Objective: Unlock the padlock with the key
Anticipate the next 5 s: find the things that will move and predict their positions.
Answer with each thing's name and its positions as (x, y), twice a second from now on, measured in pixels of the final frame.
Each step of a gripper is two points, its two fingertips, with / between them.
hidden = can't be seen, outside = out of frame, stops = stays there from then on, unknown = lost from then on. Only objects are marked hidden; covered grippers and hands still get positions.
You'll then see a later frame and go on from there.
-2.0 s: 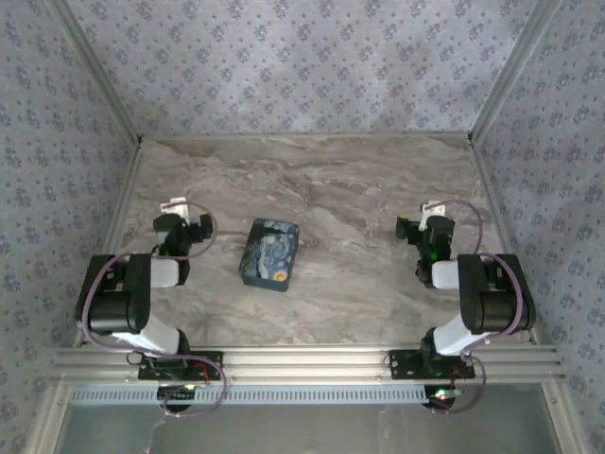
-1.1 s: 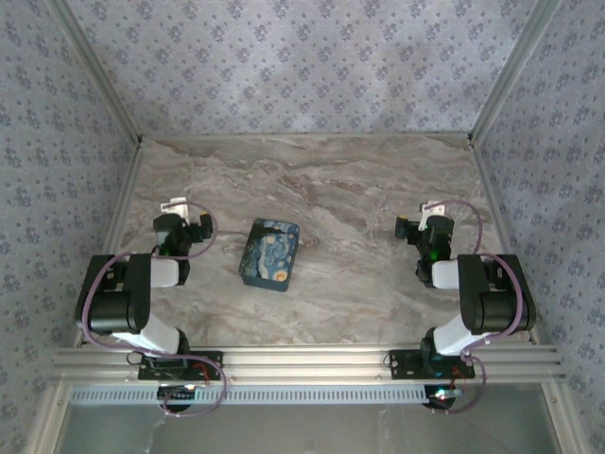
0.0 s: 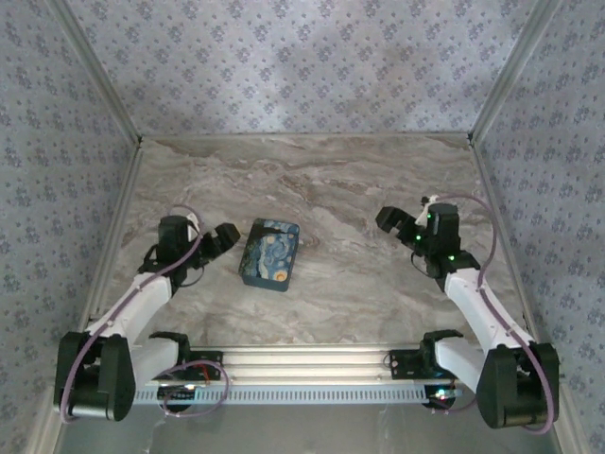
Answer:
blue Starry Night tin box with lock: (269, 254) (274, 254) (290, 255) (292, 254) (292, 254) (290, 254) (289, 249) (297, 241) (306, 239) stops
robot's left gripper: (219, 246)/(237, 232) (247, 259)/(263, 249) (274, 277)/(294, 271) (257, 262)/(278, 254) (253, 215)/(271, 204) (269, 221)/(284, 211) (256, 237)/(271, 228) (270, 243)/(287, 233) (274, 237)/(292, 227) (274, 235)/(293, 225) (265, 240)/(284, 231)
robot's right gripper: (381, 214)/(404, 229) (333, 229)/(359, 238) (297, 219)/(321, 225) (283, 215)/(306, 221) (309, 255)/(333, 260) (301, 265)/(323, 272) (303, 237)/(321, 246) (310, 216)/(328, 224) (315, 214)/(333, 223) (322, 215)/(343, 224) (366, 216)/(388, 224)

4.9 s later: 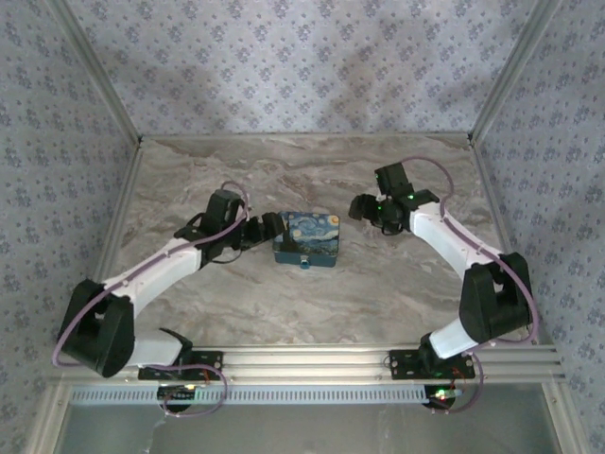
small silver key: (395, 244) (395, 244) (395, 244) (395, 244) (392, 244) (381, 236) (364, 215) (346, 194) (337, 192) (334, 193) (334, 197)
robot's left gripper: (264, 236)/(284, 226) (289, 260)/(309, 257) (295, 266)/(315, 263) (297, 265)/(316, 262) (297, 266)/(317, 262) (293, 267)/(313, 263) (290, 225)/(306, 220) (319, 197)/(324, 191) (339, 200)/(336, 188) (338, 198)/(335, 189) (333, 197)/(331, 192)
robot's right gripper: (355, 212)/(378, 221) (391, 235)/(409, 243) (389, 240)/(402, 245) (392, 242)/(401, 246) (397, 243)/(398, 244) (386, 230)/(386, 230) (376, 192)/(377, 193) (350, 185)/(350, 185) (336, 185)/(337, 185) (333, 185)/(333, 185) (336, 189)/(337, 189)

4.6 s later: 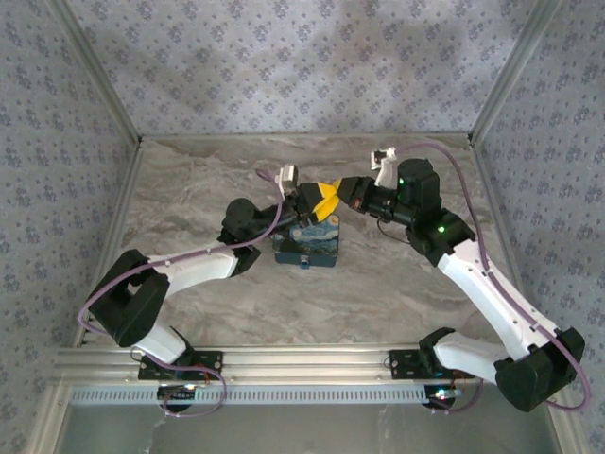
small silver key: (334, 194) (334, 197) (334, 201) (322, 201) (310, 213) (315, 223) (320, 223) (320, 221) stops
robot's left gripper: (337, 198)/(334, 189) (333, 197)/(331, 192) (331, 195)/(331, 195) (318, 197)/(318, 197) (306, 210)/(306, 210) (312, 220)/(312, 220) (322, 219)/(322, 219) (322, 217)/(322, 217) (321, 216)/(321, 216) (317, 215)/(321, 214) (312, 213)/(319, 212)
robot's right gripper: (334, 186)/(334, 186) (337, 190)/(337, 190) (338, 193)/(338, 193) (346, 203)/(357, 208) (353, 219)/(364, 223) (338, 220)/(344, 221) (322, 224)/(326, 220) (320, 223)/(322, 219) (321, 221)/(321, 221) (322, 223)/(322, 223) (328, 222)/(328, 222)

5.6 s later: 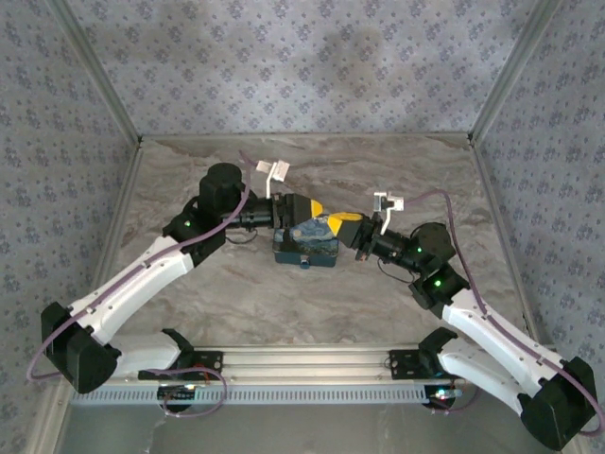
small silver key: (322, 214) (326, 215) (327, 217) (324, 216) (317, 210) (310, 205) (309, 205) (311, 207) (310, 209) (302, 210) (294, 211)
robot's left gripper: (315, 211)/(321, 209) (320, 211)/(322, 211) (322, 211)/(322, 211) (326, 217)/(326, 217) (324, 217)/(326, 217) (296, 208)/(309, 200) (296, 211)/(309, 199) (307, 210)/(315, 202) (311, 207)/(313, 205) (307, 205)/(307, 205) (292, 202)/(292, 202)
robot's right gripper: (329, 219)/(330, 219) (332, 215)/(332, 215) (333, 220)/(337, 214) (331, 221)/(334, 217) (332, 223)/(332, 222) (338, 213)/(338, 213) (323, 211)/(323, 210) (313, 211)/(314, 210) (311, 213)/(311, 212) (309, 225)/(319, 212) (330, 215)/(346, 207)

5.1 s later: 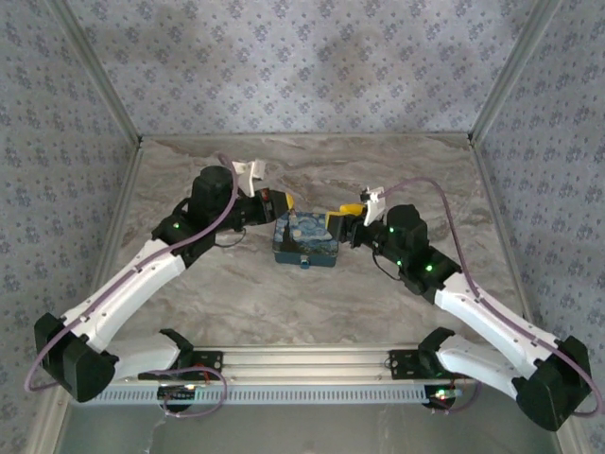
small silver key: (292, 211) (303, 211) (305, 207) (303, 208) (300, 208) (300, 208) stops
robot's left gripper: (292, 200)/(292, 200) (304, 201)/(304, 201) (307, 197)/(307, 197) (304, 198)/(304, 198) (300, 198)/(300, 198) stops
robot's right gripper: (327, 214)/(341, 209) (313, 206)/(317, 203) (306, 209)/(308, 207) (305, 209)/(305, 208) (304, 210)/(306, 207) (300, 214)/(302, 210) (300, 212)/(301, 210) (303, 209)/(305, 206) (305, 209)/(307, 204) (298, 209)/(300, 206) (299, 208)/(299, 207)

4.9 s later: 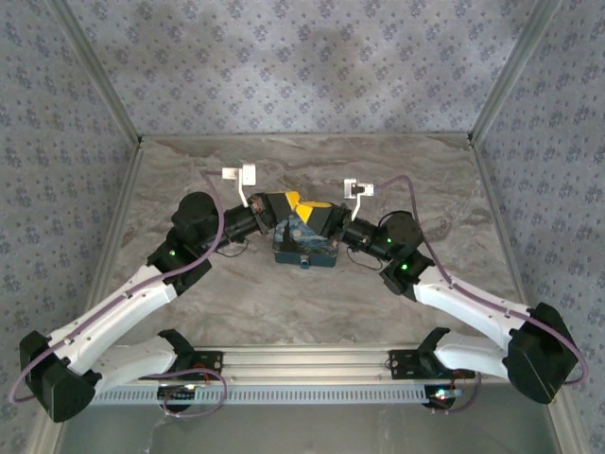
blue Starry Night tin box with lock: (306, 239) (306, 239) (306, 239) (306, 239) (306, 239) (308, 237) (314, 230) (314, 230) (311, 227) (307, 224) (305, 222)
small silver key: (298, 203) (299, 203) (302, 202) (324, 203) (360, 211) (359, 236) hidden hidden hidden hidden hidden
robot's left gripper: (297, 195)/(297, 195) (295, 196)/(299, 197) (289, 196)/(295, 197) (275, 205)/(290, 205) (268, 262)/(292, 257) (277, 259)/(301, 256) (283, 239)/(307, 235) (284, 254)/(308, 256) (301, 247)/(322, 254) (308, 247)/(327, 255) (309, 251)/(322, 256)
robot's right gripper: (299, 208)/(299, 207) (300, 208)/(300, 208) (305, 210)/(305, 209) (326, 205)/(326, 205) (365, 214)/(366, 215) (362, 226)/(362, 226) (360, 222)/(361, 222) (356, 216)/(356, 216) (349, 215)/(349, 215) (344, 215)/(345, 216) (343, 216)/(344, 216)

